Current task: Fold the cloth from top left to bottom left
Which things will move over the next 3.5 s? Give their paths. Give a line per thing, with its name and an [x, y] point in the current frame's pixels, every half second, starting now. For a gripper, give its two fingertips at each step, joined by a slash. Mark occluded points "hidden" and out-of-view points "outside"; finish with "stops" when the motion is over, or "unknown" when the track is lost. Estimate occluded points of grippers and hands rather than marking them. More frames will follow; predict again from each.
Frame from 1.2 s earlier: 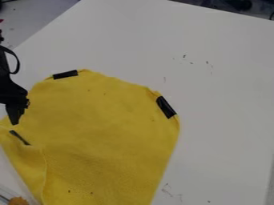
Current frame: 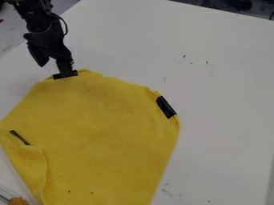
yellow cloth: [90, 142] [90, 142] [89, 140] [89, 132] [88, 122] [87, 118] [89, 125] [91, 132]
black robot gripper: [42, 66]/[66, 76] [50, 68]/[72, 78] [58, 71]/[72, 78] [66, 68]/[71, 71] [69, 54]/[74, 56] [63, 56]/[67, 58] [58, 88]/[62, 91] [56, 117]/[60, 120]

